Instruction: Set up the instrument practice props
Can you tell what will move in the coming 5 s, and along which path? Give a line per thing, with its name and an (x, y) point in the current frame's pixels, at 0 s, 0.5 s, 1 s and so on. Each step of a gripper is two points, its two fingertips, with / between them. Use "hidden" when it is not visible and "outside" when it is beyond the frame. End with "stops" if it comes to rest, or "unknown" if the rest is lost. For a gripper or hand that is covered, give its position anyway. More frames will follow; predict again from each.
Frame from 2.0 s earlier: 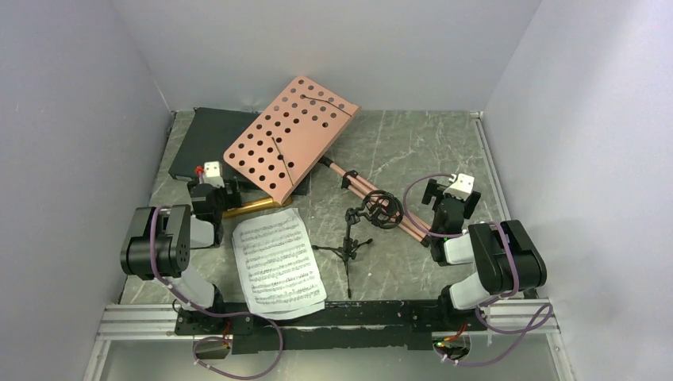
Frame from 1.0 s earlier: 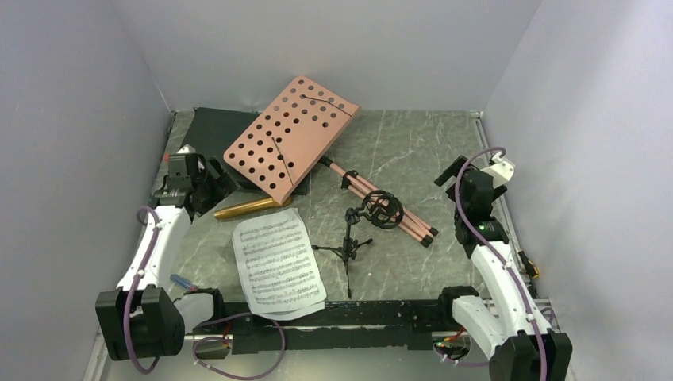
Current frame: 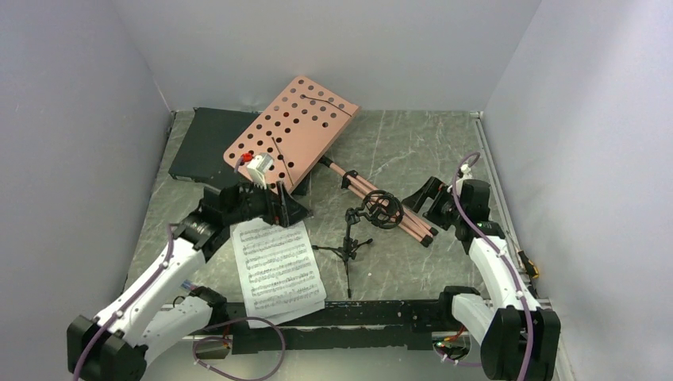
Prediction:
black tripod microphone stand: (362, 228) (362, 228) (362, 228) (361, 226) (348, 226) (338, 228) (333, 228) stops
sheet music pages: (278, 266) (278, 266) (279, 268) (278, 268) (264, 272) (259, 276) (257, 277) stops
robot's left gripper: (294, 205)/(311, 211) (326, 220)/(332, 245) (352, 221)/(359, 241) (359, 223)/(360, 226) (345, 224)/(347, 226) (327, 214)/(346, 241) (315, 211)/(334, 240) (291, 184)/(318, 208) (307, 150)/(341, 160) (287, 150)/(307, 137) (309, 172)/(327, 156)
robot's right gripper: (404, 201)/(424, 213) (399, 205)/(417, 216) (397, 206)/(414, 215) (396, 206)/(414, 215) (396, 207)/(414, 216) stops

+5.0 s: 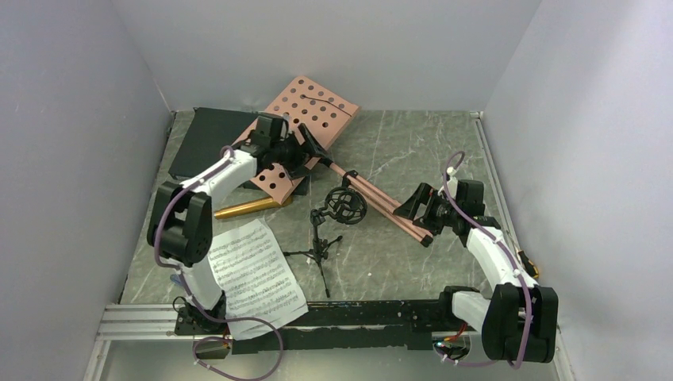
pink music stand: (310, 153) (310, 153) (310, 153) (310, 153) (310, 153) (308, 153) (301, 156) stops
robot's left gripper: (312, 173)/(329, 157) (339, 174)/(352, 160) (334, 183)/(350, 169) (323, 186)/(340, 173) (319, 189)/(337, 176) (317, 191)/(336, 178) (316, 190)/(336, 176) (315, 191)/(333, 178) (314, 188)/(329, 175) stops
robot's right gripper: (395, 211)/(413, 221) (396, 212)/(415, 221) (397, 210)/(417, 216) (384, 202)/(398, 203) (372, 196)/(378, 196) (368, 197)/(376, 196) (357, 194)/(363, 193) (349, 198)/(353, 198) (340, 202)/(351, 200) (344, 202)/(347, 201) (338, 205)/(340, 204)

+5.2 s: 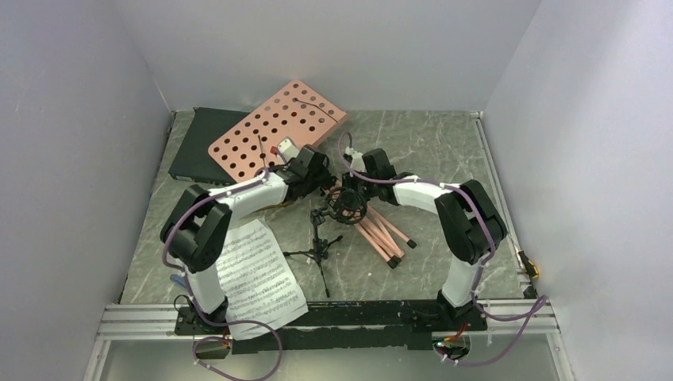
pink music stand: (297, 157) (298, 158) (300, 159) (300, 159) (300, 159) (300, 159) (300, 159) (300, 159) (302, 148) (310, 126) (320, 105)
robot's left gripper: (308, 187)/(324, 174) (273, 164)/(295, 150) (240, 202)/(251, 181) (247, 196)/(251, 178) (248, 186)/(252, 172) (250, 174)/(251, 164) (252, 163)/(252, 163) (253, 155)/(253, 155) (259, 138)/(259, 138) (271, 109)/(271, 109) (281, 103)/(281, 103)
robot's right gripper: (336, 208)/(337, 207) (335, 210)/(337, 210) (336, 212)/(338, 211) (336, 212)/(338, 212) (336, 212)/(338, 212) (337, 212)/(338, 212) (338, 212)/(340, 211) (338, 216)/(340, 216) (339, 214)/(341, 214) (341, 201)/(343, 200) (347, 197)/(349, 196)

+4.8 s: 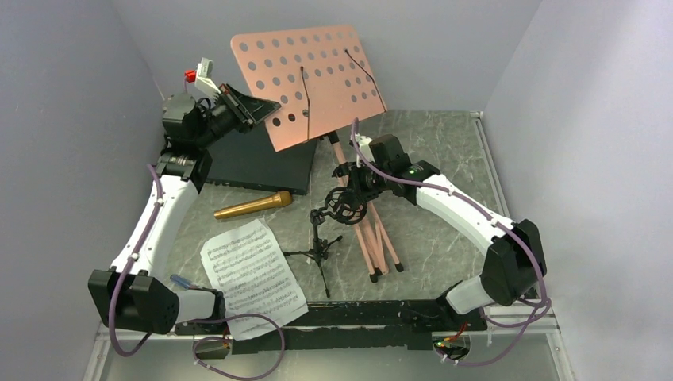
pink music stand: (318, 111) (325, 90) (330, 74) (331, 69) (331, 69) (331, 68) (336, 70) (347, 77) (350, 82) (359, 86) (372, 90)
robot's left gripper: (279, 104)/(279, 104) (284, 93)/(284, 93) (285, 82)/(285, 82) (287, 76)/(287, 76) (289, 70)/(289, 70) (299, 75)/(299, 75) (306, 89)/(306, 89) (325, 100)/(325, 100) (327, 112)/(327, 112) (328, 118)/(328, 118) (333, 127)/(334, 127)
robot's right gripper: (345, 198)/(347, 197) (349, 184)/(351, 184) (349, 168)/(351, 167) (347, 159)/(349, 158) (341, 146)/(343, 145) (332, 139)/(335, 138) (332, 139)/(334, 139) (339, 143)/(341, 142) (340, 150)/(346, 148) (337, 160)/(350, 158) (348, 184)/(370, 182)

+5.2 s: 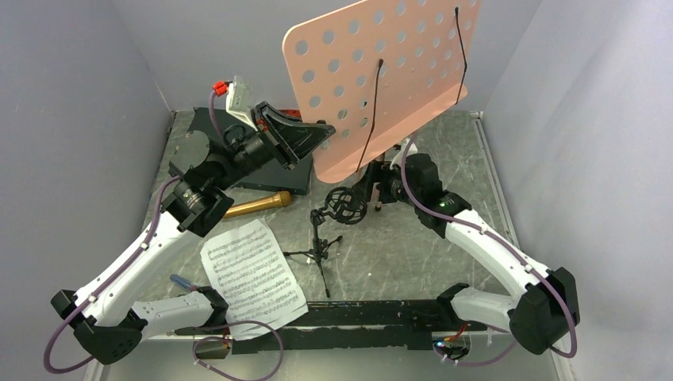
pink music stand: (376, 92) (386, 95) (389, 95) (387, 94) (388, 92) (392, 92) (408, 93) (431, 89) (426, 84) (404, 81) (405, 82)
robot's left gripper: (334, 128)/(334, 128) (340, 131)/(340, 131) (337, 129)/(337, 129) (339, 128)/(339, 128) (341, 126)/(341, 126) (342, 121)/(342, 121) (340, 129)/(345, 135) (335, 132)/(345, 142) (341, 133)/(350, 140) (347, 129)/(347, 129) (342, 131)/(343, 131)
robot's right gripper: (353, 188)/(376, 186) (371, 193)/(397, 190) (378, 188)/(394, 184) (377, 177)/(390, 173) (380, 175)/(385, 173) (383, 178)/(387, 176) (386, 182)/(390, 180) (389, 181)/(393, 179) (388, 179)/(392, 177) (388, 176)/(392, 175) (375, 186)/(401, 176)

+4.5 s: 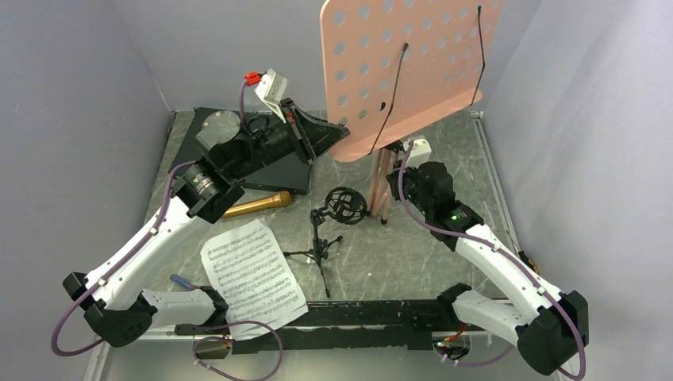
pink music stand: (404, 81) (405, 82) (406, 84) (410, 86) (413, 90) (424, 87) (414, 91) (404, 95) (395, 98) (391, 102) (387, 107)
robot's left gripper: (347, 129)/(347, 130) (342, 131)/(343, 131) (347, 136)/(347, 136) (347, 135)/(347, 136) (337, 137)/(340, 140) (309, 141)/(325, 157) (285, 166)/(311, 174) (303, 141)/(324, 149) (348, 128)/(353, 143) (376, 138)/(375, 150) (386, 142)/(385, 150)
robot's right gripper: (388, 176)/(392, 175) (375, 186)/(400, 176) (369, 176)/(398, 168) (378, 169)/(380, 168) (376, 170)/(380, 168) (380, 170)/(384, 168) (378, 172)/(383, 170) (375, 174)/(379, 172) (370, 177)/(374, 174) stops

